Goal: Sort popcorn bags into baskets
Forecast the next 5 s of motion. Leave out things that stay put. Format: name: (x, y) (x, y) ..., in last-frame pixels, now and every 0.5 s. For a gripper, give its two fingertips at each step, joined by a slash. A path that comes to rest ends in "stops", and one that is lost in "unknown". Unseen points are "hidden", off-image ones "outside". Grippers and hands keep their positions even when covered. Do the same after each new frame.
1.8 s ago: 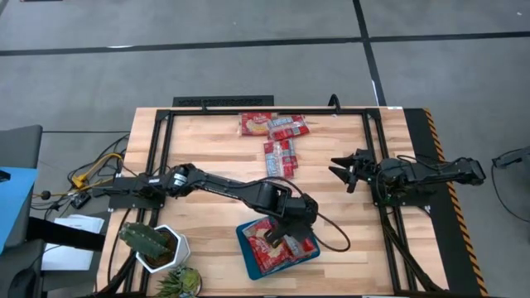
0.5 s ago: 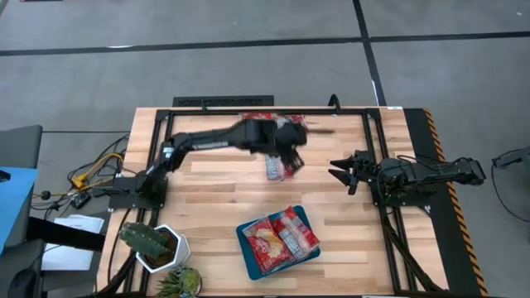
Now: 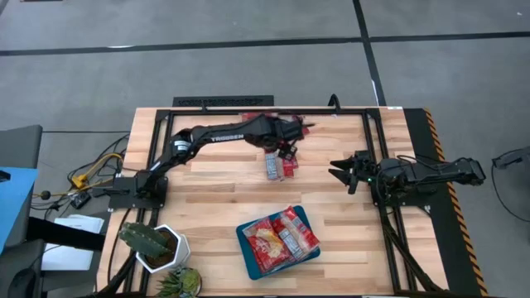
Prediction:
red popcorn bag: (278, 161) (281, 161) (291, 162) (295, 163) (289, 166) (283, 204) (270, 230) (269, 246) stops
red popcorn bag: (282, 152) (284, 152) (292, 151) (295, 151) (292, 155) stops
robot's left gripper: (268, 144)/(281, 150) (266, 152)/(279, 156) (273, 162)/(283, 163) (282, 163)/(283, 163) (283, 162)/(283, 162) (279, 195)/(279, 195) (263, 227)/(263, 227) (260, 238)/(261, 239) (258, 242)/(267, 243) (281, 223)/(288, 227) (290, 223)/(290, 223)

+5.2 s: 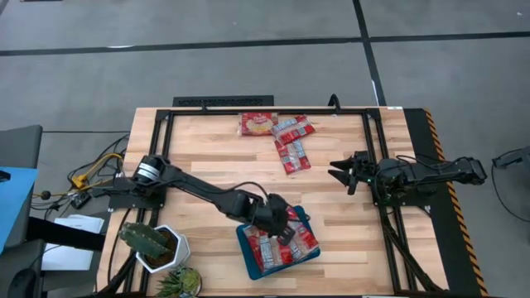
robot's left gripper: (285, 226)/(285, 226) (269, 231)/(269, 231) (274, 228)/(274, 228) (293, 210)/(293, 210) (291, 214)/(291, 214) (298, 209)/(298, 209) (298, 143)/(300, 147) (279, 110)/(289, 120) (269, 125)/(278, 132) (259, 99)/(267, 104) (232, 100)/(241, 106)
robot's right gripper: (328, 170)/(330, 162) (328, 170)/(330, 163) (328, 170)/(330, 162) (328, 171)/(330, 163) (327, 171)/(329, 164) (327, 171)/(329, 164) (327, 171)/(329, 163) (327, 169)/(330, 161) (327, 167)/(331, 160) (314, 140)/(314, 139) (291, 124)/(291, 124)

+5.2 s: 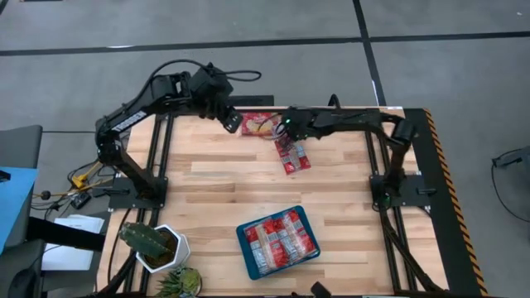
red popcorn bag: (292, 155) (277, 192) stops
red popcorn bag: (293, 129) (264, 165) (262, 169) stops
robot's left gripper: (229, 105)/(237, 112) (229, 108)/(237, 116) (226, 101)/(234, 109) (226, 103)/(235, 110) (226, 104)/(235, 111) (238, 104)/(246, 110) (251, 108)/(251, 108) (261, 107)/(261, 107) (273, 114)/(273, 114) (269, 117)/(269, 117) (259, 120)/(259, 120)
robot's right gripper: (288, 134)/(288, 134) (260, 163)/(260, 162) (267, 123)/(267, 123) (269, 129)/(269, 129) (265, 118)/(265, 118) (287, 115)/(287, 115) (317, 83)/(318, 82) (325, 83)/(325, 83) stops

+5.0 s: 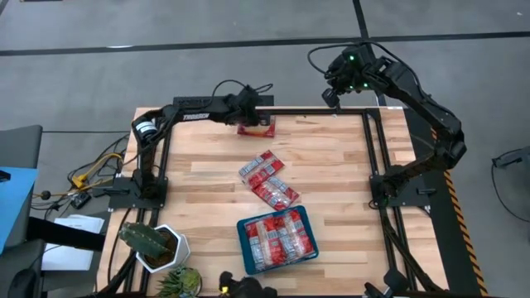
red popcorn bag with yellow picture: (256, 125) (252, 136) (247, 147) (240, 156) (234, 164) (237, 163) (238, 161) (248, 169) (281, 187) (290, 219) (291, 231)
robot's left gripper: (259, 120)/(259, 120) (249, 131)/(249, 131) (237, 162)/(237, 162) (234, 154)/(236, 156) (221, 156)/(232, 164) (224, 155)/(234, 161) (227, 163)/(229, 164) (237, 157)/(237, 157) (278, 175)/(278, 176) (295, 207)/(294, 207) (295, 225)/(294, 225)
robot's right gripper: (327, 84)/(327, 83) (325, 86)/(325, 85) (324, 87)/(324, 87) (328, 90)/(328, 89) (343, 88)/(344, 87) (348, 86)/(349, 85) (350, 87)/(351, 86) (359, 85)/(360, 85) (367, 88)/(368, 87) (368, 90)/(369, 89) (369, 94)/(370, 92)

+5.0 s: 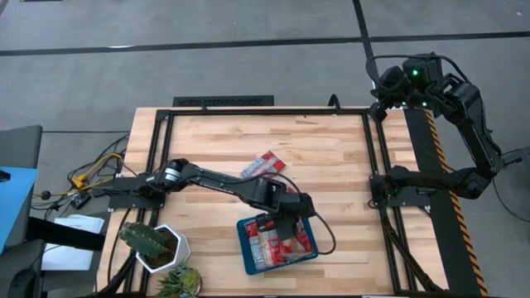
robot's left gripper: (295, 225)/(294, 225) (299, 226)/(295, 228) (298, 184)/(295, 188) (285, 206)/(285, 207) (286, 214)/(286, 214) (291, 201)/(291, 201) (290, 210)/(290, 210) (292, 209)/(292, 209) (266, 152)/(267, 159) (267, 152)/(274, 169) (273, 154)/(279, 171)
robot's right gripper: (369, 94)/(370, 92) (369, 95)/(370, 94) (369, 95)/(370, 93) (369, 95)/(370, 93) (369, 94)/(370, 94) (369, 94)/(370, 93) (369, 94)/(370, 93) (370, 94)/(370, 93) (370, 93)/(373, 90) (370, 94)/(376, 86) (371, 92)/(378, 85)

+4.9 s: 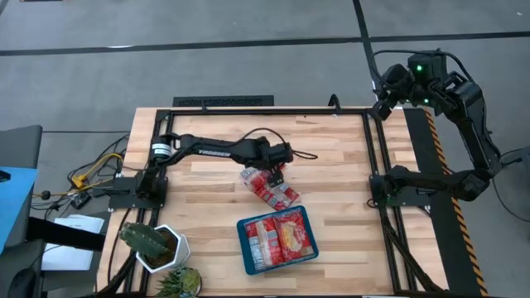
red popcorn bag: (276, 194) (278, 188) (281, 182) stops
red popcorn bag: (263, 171) (261, 170) (258, 169) (260, 175) (265, 184) (265, 209) (264, 234) (265, 240) stops
robot's left gripper: (272, 154)/(279, 171) (268, 159)/(275, 176) (263, 165)/(265, 168) (266, 169)/(267, 169) (274, 166)/(274, 167) (266, 194)/(266, 194) (271, 222)/(271, 222) (263, 228)/(264, 228) (265, 223)/(269, 223) (264, 226)/(274, 227) (286, 193)/(290, 194)
robot's right gripper: (371, 92)/(378, 84) (371, 93)/(378, 85) (372, 92)/(377, 86) (372, 91)/(377, 86) (373, 92)/(377, 87) (374, 98)/(379, 94) (371, 101)/(375, 97) stops

